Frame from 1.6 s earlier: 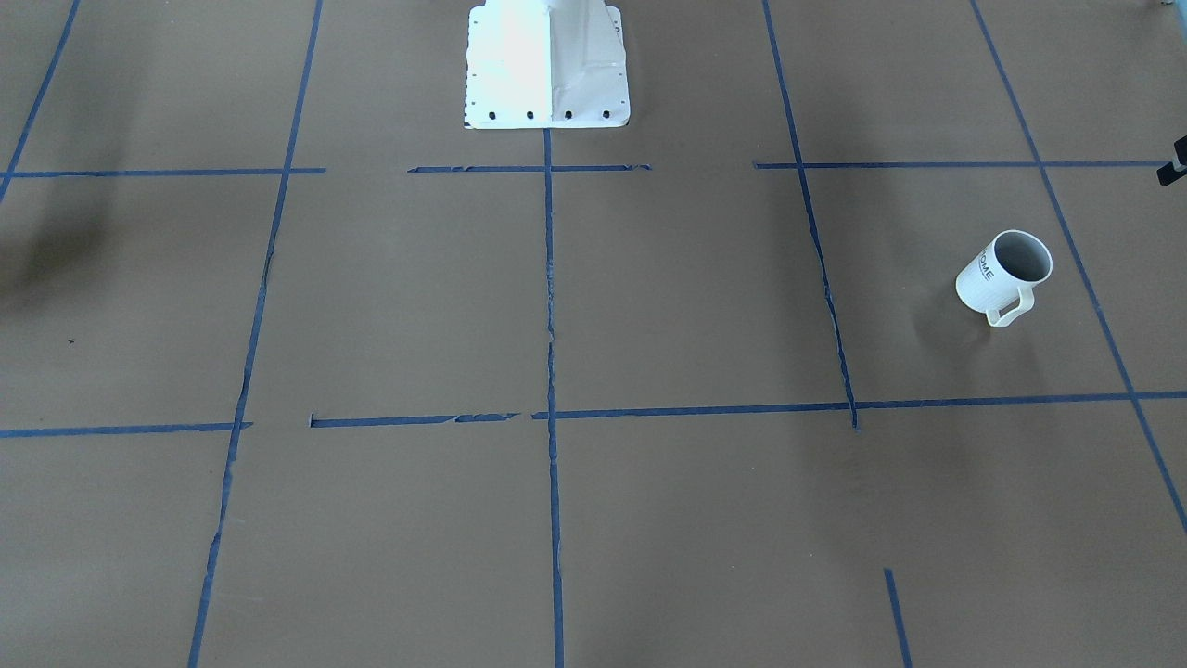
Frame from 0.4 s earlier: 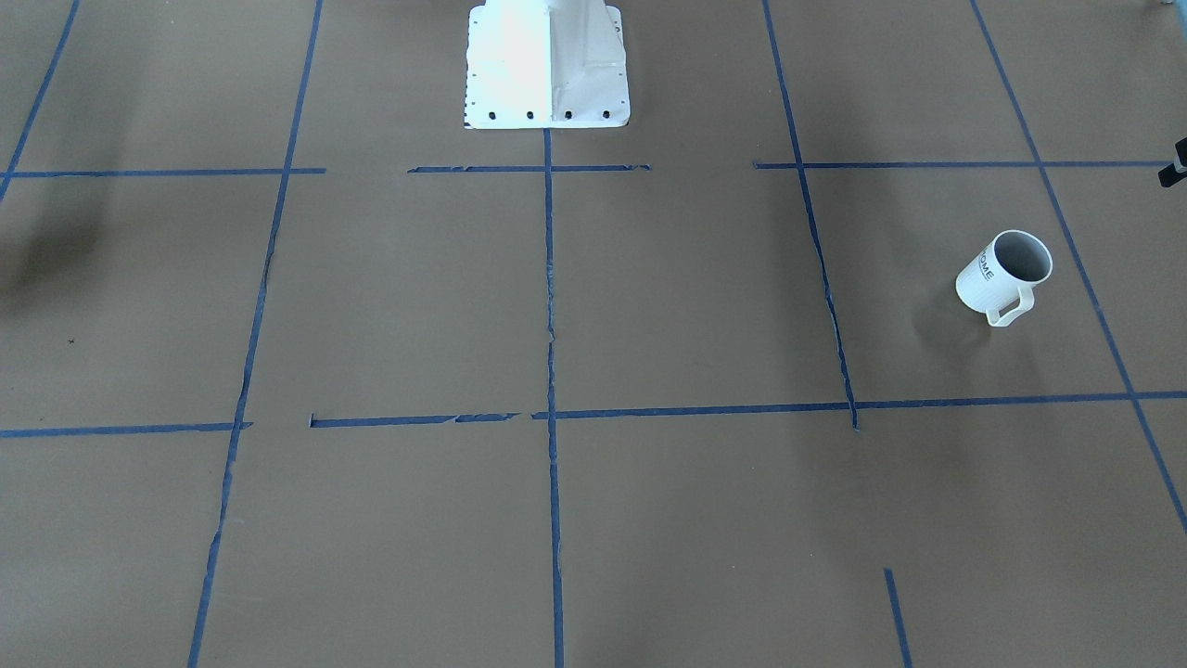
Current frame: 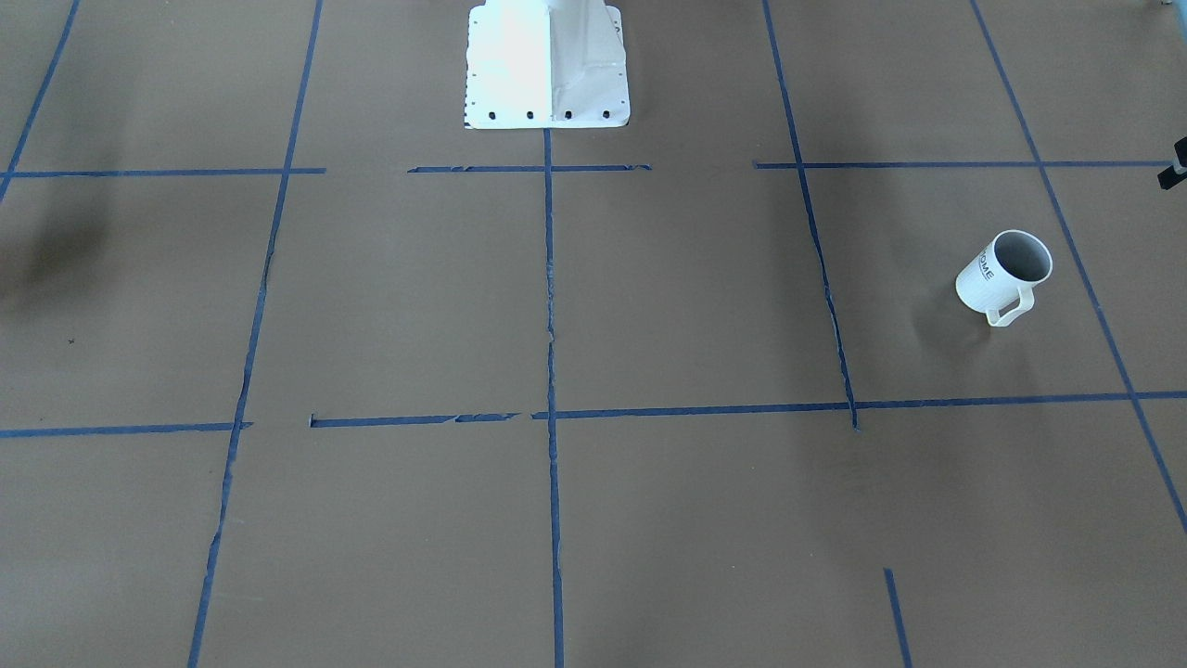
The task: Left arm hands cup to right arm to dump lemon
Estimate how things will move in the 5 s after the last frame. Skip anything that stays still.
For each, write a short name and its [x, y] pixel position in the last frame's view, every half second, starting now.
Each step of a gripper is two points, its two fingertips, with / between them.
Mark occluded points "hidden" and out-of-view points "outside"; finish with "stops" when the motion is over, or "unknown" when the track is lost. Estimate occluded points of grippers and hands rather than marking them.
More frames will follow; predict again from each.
white mug: [1003, 276] [1003, 276] [1003, 276] [1003, 276] [1003, 276] [1001, 275] [998, 274] [952, 271] [834, 267] [716, 265] [630, 287]
robot's left gripper: outside/[1164, 183] outside/[1149, 196] [1158, 223]/[1098, 217] [1092, 253]/[1036, 253] [1066, 259]/[1012, 260] [1064, 260]/[1010, 262] [1047, 265]/[1019, 267] [1009, 269]/[1007, 269] [878, 278]/[876, 278] [736, 238]/[734, 239] [665, 261]/[662, 262]
robot's right gripper: outside outside outside outside outside outside outside outside outside [121, 205]/[39, 251] [295, 200]/[221, 254]

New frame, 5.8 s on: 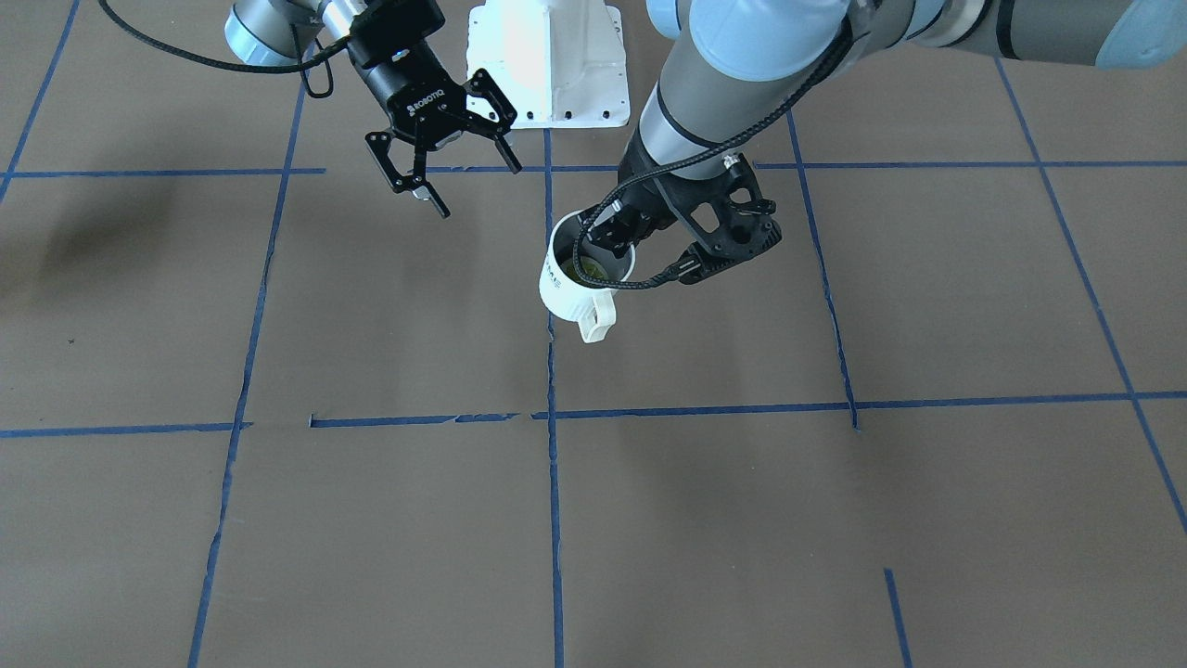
white mug: [586, 271] [555, 243] [530, 221] [521, 213] [512, 206] [505, 199] [496, 192] [483, 190] [470, 188] [338, 221] [200, 250]
yellow-green lemon: [590, 273] [558, 245] [532, 223] [523, 216] [514, 210] [505, 201] [496, 195] [484, 194] [472, 193] [346, 225] [237, 252]
robot's left gripper: [626, 251]/[623, 252] [585, 220]/[582, 222] [562, 200]/[559, 201] [548, 188]/[545, 189] [541, 183]/[538, 184] [535, 175]/[532, 176] [533, 172]/[528, 173] [559, 154]/[507, 168] [609, 123]/[535, 137] [627, 132]/[554, 147] [641, 144]/[570, 161]
robot's right gripper: [514, 173]/[449, 214] [533, 184]/[466, 216] [537, 189]/[469, 220] [537, 190]/[470, 221] [535, 195]/[467, 224] [534, 197]/[467, 226] [533, 199]/[469, 225] [533, 198]/[472, 223] [490, 198]/[425, 224] [372, 219]/[302, 246] [254, 265]/[174, 294]

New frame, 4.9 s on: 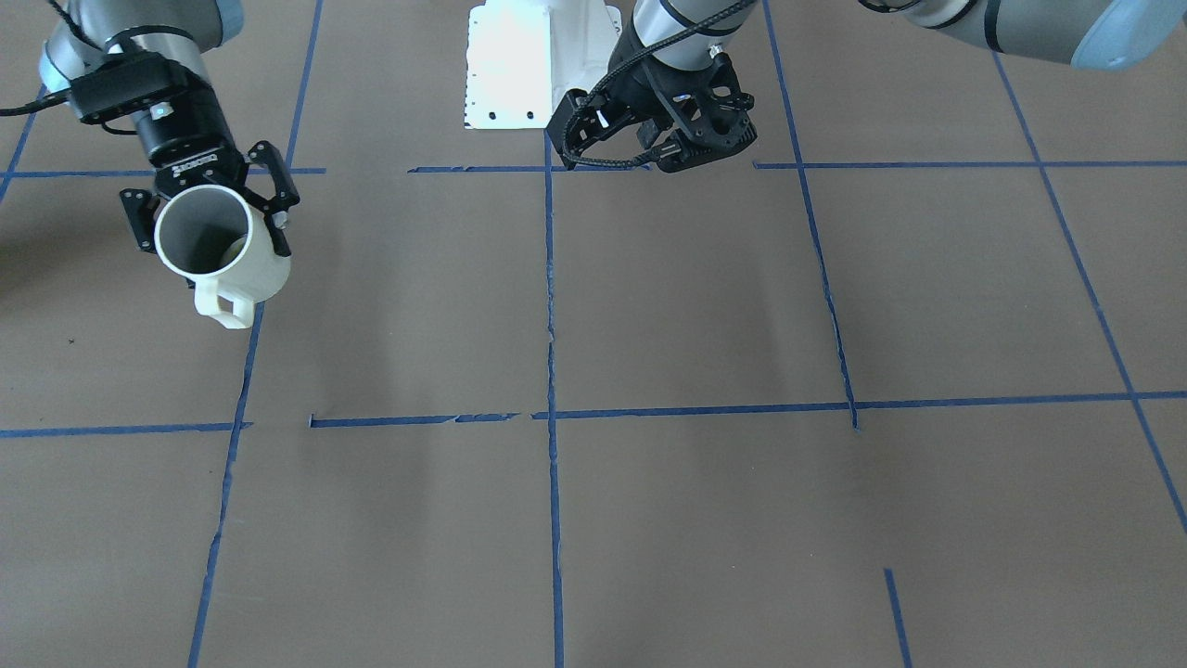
white mug: [223, 250] [104, 247] hidden hidden hidden hidden hidden hidden hidden hidden hidden
robot's left gripper: [640, 143]/[568, 160] [649, 154]/[578, 172] [688, 181]/[617, 199] [705, 190]/[634, 209] [712, 193]/[641, 212] stops
robot's right gripper: [285, 256]/[207, 285] [123, 258]/[52, 286] outside outside outside outside outside outside outside outside outside

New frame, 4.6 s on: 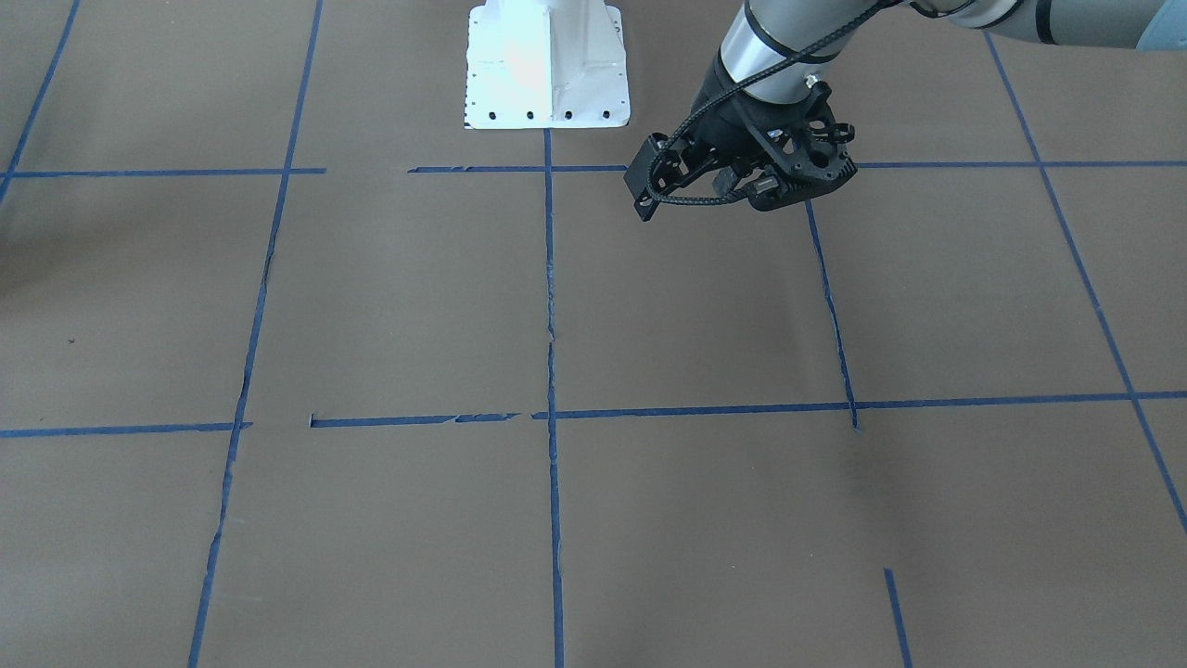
white mug: hidden hidden [71, 288] [281, 262] [448, 243] [488, 241] [527, 240] [552, 239] [550, 235] stops
robot's left gripper: [720, 193]/[648, 211] [720, 193]/[648, 211] [722, 193]/[650, 211] [720, 192]/[647, 209] [700, 182]/[625, 196] [647, 182]/[567, 196] [630, 191]/[552, 206] [619, 194]/[549, 207] [605, 200]/[559, 209] [584, 206]/[580, 206] [586, 203]/[582, 204]
robot's right gripper: outside outside [61, 308]/[94, 319] [373, 280]/[331, 302] [516, 245]/[448, 261] [581, 260]/[512, 268] [588, 256]/[519, 265] [585, 254]/[515, 262] [583, 252]/[514, 260] [585, 246]/[513, 255] [581, 243]/[507, 252]

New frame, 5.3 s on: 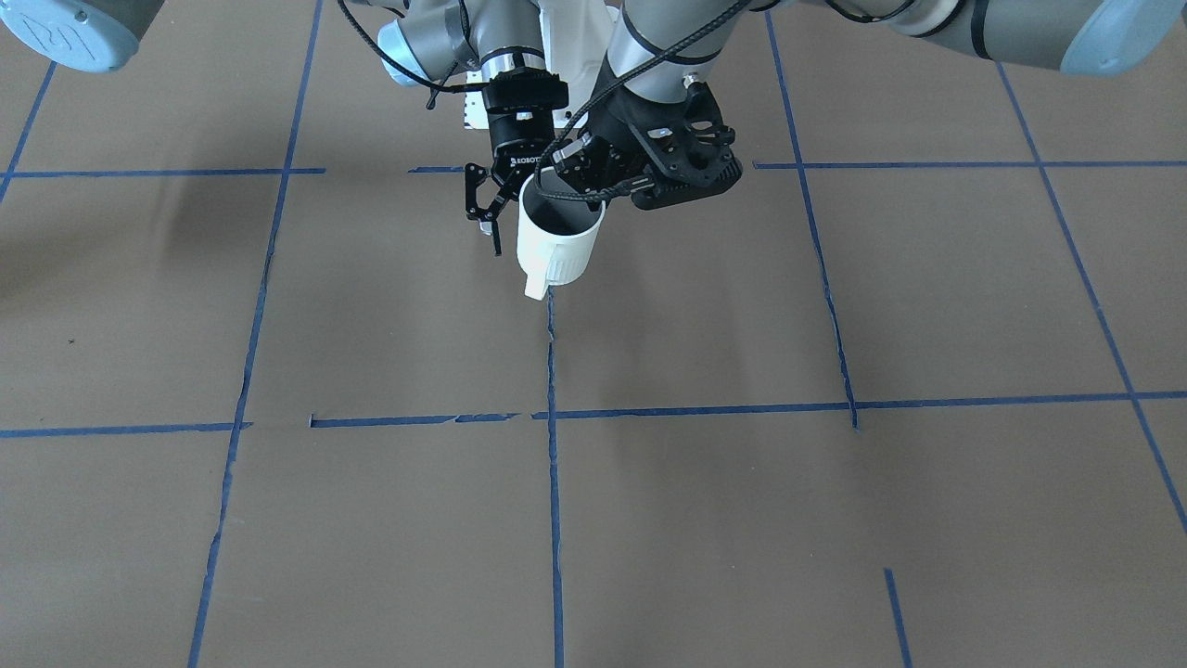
white mug: [558, 228] [657, 239] [795, 255] [933, 270] [969, 271] [972, 273] stops
robot's left gripper: [607, 205]/[604, 206] [727, 215]/[724, 215] [878, 214]/[874, 214] [986, 255]/[983, 255] [1005, 255]/[1002, 256] [1006, 256]/[1004, 258] [1016, 247]/[1002, 256] [1096, 227]/[1050, 247] outside/[1136, 236] outside outside
robot's right gripper: [573, 245]/[500, 254] [558, 252]/[485, 265] [477, 265]/[400, 285] [346, 292]/[262, 320] [239, 282]/[151, 314] [227, 270]/[139, 302] [223, 263]/[135, 297] [118, 252]/[31, 278] [21, 234]/outside outside outside

